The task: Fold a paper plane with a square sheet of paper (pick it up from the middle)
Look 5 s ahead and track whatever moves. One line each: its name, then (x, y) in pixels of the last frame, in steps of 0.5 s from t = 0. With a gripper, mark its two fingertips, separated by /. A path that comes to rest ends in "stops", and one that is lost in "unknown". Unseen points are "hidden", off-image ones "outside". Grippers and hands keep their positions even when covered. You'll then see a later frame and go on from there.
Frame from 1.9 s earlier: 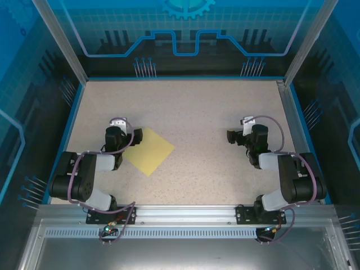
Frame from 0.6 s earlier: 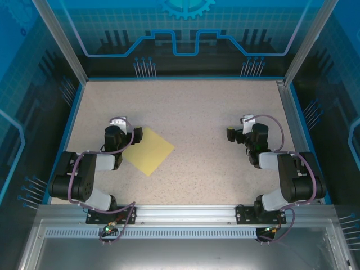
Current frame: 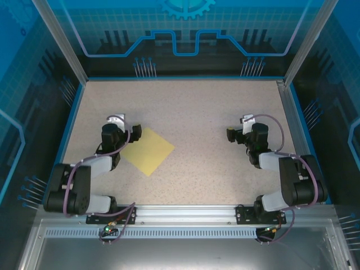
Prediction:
yellow square paper sheet: (147, 151) (147, 151) (148, 151) (155, 150) (175, 149) (176, 149) (178, 150) (182, 150) (189, 151) (194, 152) (196, 152)
robot's left gripper: (118, 125)/(136, 125) (123, 120)/(139, 113) (144, 145)/(159, 137) (152, 147)/(167, 140) (177, 148)/(192, 145) (154, 138)/(171, 134) (138, 144)/(154, 137) (141, 141)/(157, 135) (148, 143)/(163, 137) (149, 144)/(163, 138) (148, 141)/(162, 135)
robot's right gripper: (231, 128)/(249, 124) (224, 118)/(241, 120) (201, 137)/(216, 136) (201, 143)/(217, 142) (209, 149)/(225, 150) (187, 145)/(200, 145) (174, 144)/(185, 144) (187, 147)/(199, 149) (192, 145)/(204, 147) (193, 143)/(205, 144) (195, 143)/(213, 141)

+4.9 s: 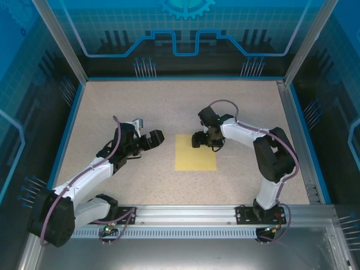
robot's left gripper: (148, 141)/(162, 135) (149, 143)/(163, 137) (149, 146)/(163, 141) (152, 149)/(166, 143) (152, 148)/(166, 143) (153, 149)/(167, 144) (153, 149)/(167, 144) (162, 147)/(176, 144) (178, 147)/(189, 146) (187, 147)/(193, 145) (184, 150)/(189, 149)
robot's right gripper: (196, 145)/(211, 145) (197, 138)/(217, 137) (188, 150)/(206, 148) (187, 153)/(205, 151) (186, 154)/(205, 152) (187, 154)/(204, 153) (187, 154)/(204, 152) (194, 147)/(211, 148) (199, 148)/(213, 152) (200, 146)/(214, 151) (203, 146)/(214, 151)

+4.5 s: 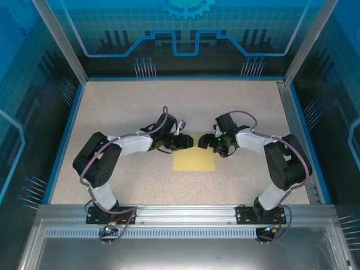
robot's left gripper: (187, 147)/(193, 145) (184, 150)/(189, 149) (183, 152)/(188, 151) stops
robot's right gripper: (200, 146)/(213, 151) (203, 146)/(214, 151) (204, 146)/(214, 151) (198, 148)/(207, 152) (203, 149)/(214, 153) (201, 149)/(211, 153) (194, 145)/(204, 150) (188, 133)/(198, 139) (187, 137)/(196, 142) (188, 145)/(197, 148) (190, 141)/(200, 146)

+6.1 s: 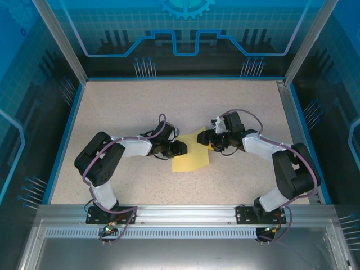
yellow square paper sheet: (191, 151) (187, 151) (185, 151) (184, 151) stops
robot's left gripper: (181, 153)/(186, 152) (184, 149)/(192, 145) (184, 148)/(193, 142) (185, 147)/(193, 140) (187, 146)/(192, 141) (188, 146)/(191, 144) (189, 147)/(189, 147) (182, 146)/(182, 146) (176, 152)/(176, 152) (173, 153)/(177, 150) (174, 151)/(177, 149)
robot's right gripper: (196, 141)/(204, 145) (192, 137)/(199, 142) (189, 135)/(197, 141) (188, 135)/(195, 141) (187, 134)/(194, 141) (187, 135)/(194, 142) (187, 135)/(194, 143) (193, 136)/(203, 142) (186, 143)/(198, 146) (185, 148)/(194, 150) (183, 147)/(193, 150)

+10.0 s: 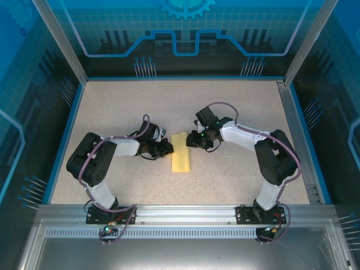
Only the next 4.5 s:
robot's right gripper: (188, 145)/(195, 146) (183, 142)/(186, 143) (181, 148)/(183, 149) (186, 153)/(187, 154) (184, 150)/(186, 151) (187, 159)/(189, 160) (185, 159)/(188, 159) (187, 164)/(189, 164) (186, 168)/(189, 169) (187, 171)/(189, 171)

